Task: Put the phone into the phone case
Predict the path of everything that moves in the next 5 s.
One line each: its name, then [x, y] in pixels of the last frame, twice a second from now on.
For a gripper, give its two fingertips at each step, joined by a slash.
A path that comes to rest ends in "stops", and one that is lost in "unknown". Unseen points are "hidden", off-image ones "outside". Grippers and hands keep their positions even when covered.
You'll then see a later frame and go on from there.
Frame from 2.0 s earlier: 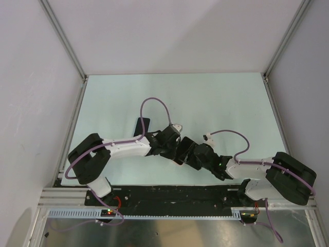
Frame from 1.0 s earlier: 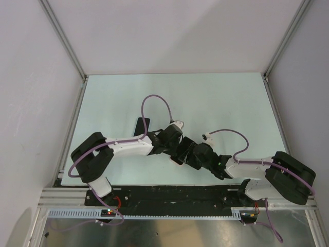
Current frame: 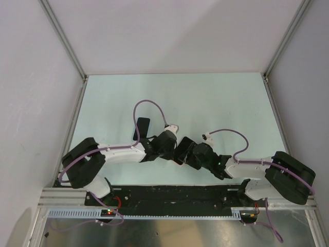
robot's left gripper: [173, 155]/[173, 155] [172, 156]/[172, 156] [172, 157]/[172, 157] [173, 155]/[173, 155] [174, 155]/[175, 155] [176, 145]/[178, 146] [181, 141]/[182, 142] [183, 139]/[183, 139] [184, 137]/[184, 137] [191, 138]/[191, 138] [169, 129]/[175, 130]
robot's right gripper: [179, 158]/[186, 162] [179, 158]/[185, 161] [179, 158]/[186, 161] [190, 152]/[197, 155] [197, 135]/[205, 138] [193, 142]/[200, 144] [192, 142]/[198, 144] [192, 142]/[196, 143] [193, 142]/[195, 143] [192, 142]/[194, 143] [179, 136]/[183, 136]

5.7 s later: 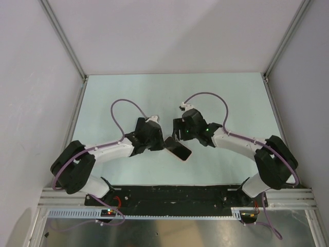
black phone in pink case: [178, 149] [178, 149] [178, 149] [176, 150] [171, 151] [169, 152] stops
robot's left gripper: [163, 146]/[165, 145] [168, 149]/[171, 148] [161, 144]/[163, 143] [161, 142]/[163, 141] [155, 142]/[159, 140] [154, 143]/[156, 142] [160, 147]/[161, 147] [161, 142]/[162, 142] stops
robot's right gripper: [173, 136]/[183, 134] [182, 146]/[192, 143] [182, 144]/[193, 142] [177, 148]/[186, 147] [171, 156]/[179, 155] [173, 150]/[181, 152] [170, 145]/[178, 147] [170, 145]/[178, 146] stops

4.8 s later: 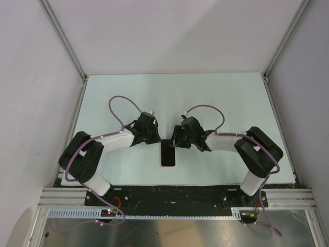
robot's right gripper: [169, 144]/[176, 145] [169, 144]/[176, 145] [169, 145]/[175, 145] [169, 145]/[175, 145] [165, 144]/[171, 144] [165, 144]/[171, 144] [164, 144]/[171, 144] [164, 144]/[171, 144] [164, 145]/[171, 144] [162, 146]/[171, 144] [160, 147]/[171, 144]

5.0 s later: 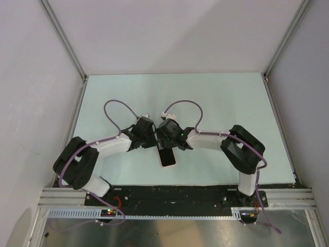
robot's left gripper: [157, 145]/[158, 145] [156, 147]/[157, 146] [156, 146]/[157, 146] [156, 147]/[157, 147] [156, 146]/[156, 146] [154, 146]/[158, 145] [155, 161]/[159, 160] [159, 163]/[162, 162] [161, 164]/[163, 163] [161, 163]/[163, 163] [155, 141]/[159, 140]
robot's right gripper: [160, 147]/[171, 144] [160, 146]/[171, 144] [160, 145]/[171, 143] [160, 145]/[171, 142] [160, 145]/[171, 142] [162, 145]/[173, 144] [164, 154]/[174, 153] [165, 157]/[175, 155] [165, 158]/[175, 156] [166, 156]/[176, 155] [168, 142]/[176, 143]

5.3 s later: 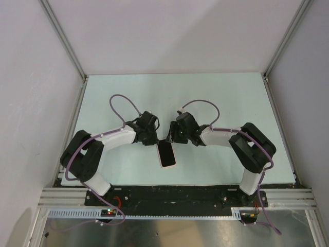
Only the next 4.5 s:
robot's left gripper: [155, 143]/[158, 143] [157, 142]/[158, 142] [158, 142]/[158, 142] [156, 140]/[160, 139] [155, 135]/[159, 134] [154, 133]/[159, 132] [154, 140]/[161, 138] [157, 143]/[163, 141] [158, 142]/[161, 141] [156, 142]/[160, 140]
robot's right gripper: [167, 140]/[175, 141] [166, 140]/[174, 140] [166, 141]/[172, 141] [164, 151]/[179, 148] [161, 157]/[178, 154] [161, 158]/[177, 155] [163, 158]/[176, 155] [160, 155]/[172, 154] stops

